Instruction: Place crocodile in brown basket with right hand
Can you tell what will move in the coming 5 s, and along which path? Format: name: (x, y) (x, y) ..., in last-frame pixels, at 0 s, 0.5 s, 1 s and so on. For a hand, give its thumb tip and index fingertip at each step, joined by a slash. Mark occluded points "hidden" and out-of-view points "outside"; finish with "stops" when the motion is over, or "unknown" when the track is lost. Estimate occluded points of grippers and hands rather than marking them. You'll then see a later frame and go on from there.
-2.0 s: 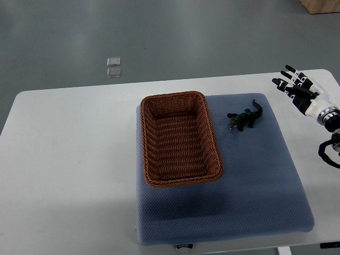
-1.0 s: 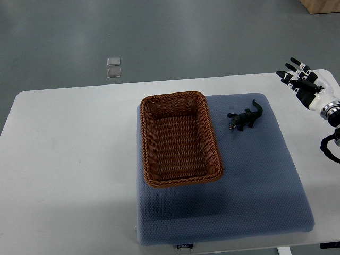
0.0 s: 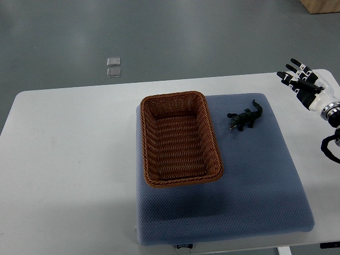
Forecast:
white and black robot hand: (282, 81)/(278, 73) (287, 77)/(281, 71) (273, 79)/(278, 66) (264, 98)/(261, 67) (262, 110)/(241, 78) (260, 122)/(233, 95) (258, 125)/(231, 101) (256, 125)/(234, 107) (254, 126)/(231, 110) (255, 126)/(233, 111) (257, 125)/(236, 113)

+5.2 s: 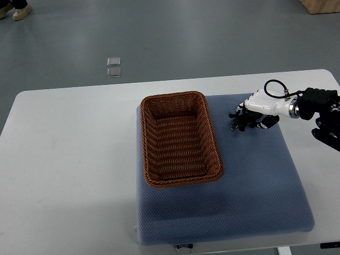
dark toy crocodile: (247, 118) (248, 118) (250, 116) (249, 109) (248, 103) (229, 94) (191, 93) (172, 115) (174, 129) (175, 135) (175, 135)
white and black robot hand: (257, 125)/(236, 113) (257, 125)/(237, 113) (258, 122)/(240, 111) (257, 116)/(240, 104) (257, 109)/(240, 98) (240, 100)/(222, 88) (203, 98)/(184, 87) (184, 120)/(162, 109) (190, 126)/(165, 112) (202, 116)/(185, 95) (219, 94)/(217, 66)

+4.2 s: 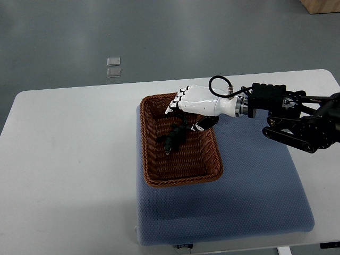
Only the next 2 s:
white and black robot hand: (192, 129)/(166, 113) (209, 107)/(198, 84) (226, 85)/(230, 55) (242, 71)/(254, 53) (248, 73)/(261, 64)

